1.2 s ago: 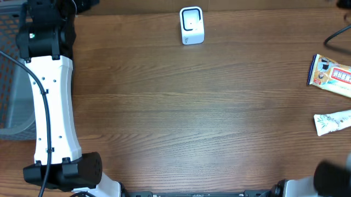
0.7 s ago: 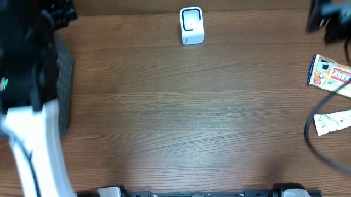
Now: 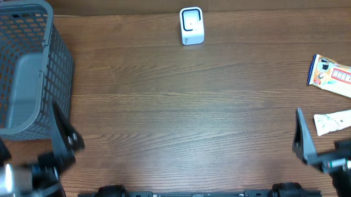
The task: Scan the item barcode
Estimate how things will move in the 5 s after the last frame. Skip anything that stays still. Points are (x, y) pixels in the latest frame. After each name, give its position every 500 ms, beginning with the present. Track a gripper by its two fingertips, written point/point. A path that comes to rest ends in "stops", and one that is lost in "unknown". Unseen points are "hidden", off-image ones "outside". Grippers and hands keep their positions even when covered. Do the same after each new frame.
robot's left gripper: outside/(48, 101) (4, 171)/(65, 159) (8, 161)/(68, 149) (0, 161)/(58, 141) (1, 160)/(58, 141) (9, 155)/(63, 137) (50, 138)/(97, 133) (79, 115)/(116, 114) (91, 117)/(121, 113) (90, 121)/(120, 116) (90, 121)/(120, 116)
robot's right gripper: (299, 109)/outside (310, 165)/outside (292, 138)/(345, 124) (273, 107)/(308, 100) (264, 107)/(295, 103) (257, 111)/(285, 108) stops

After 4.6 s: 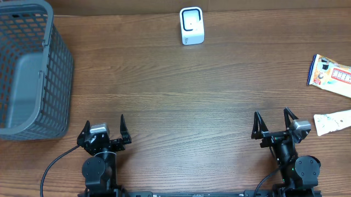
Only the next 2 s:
robot's right gripper: (256, 112)/(284, 109) (256, 112)/(284, 109) (260, 110)/(288, 109) (261, 110)/(289, 109) (261, 110)/(291, 109)

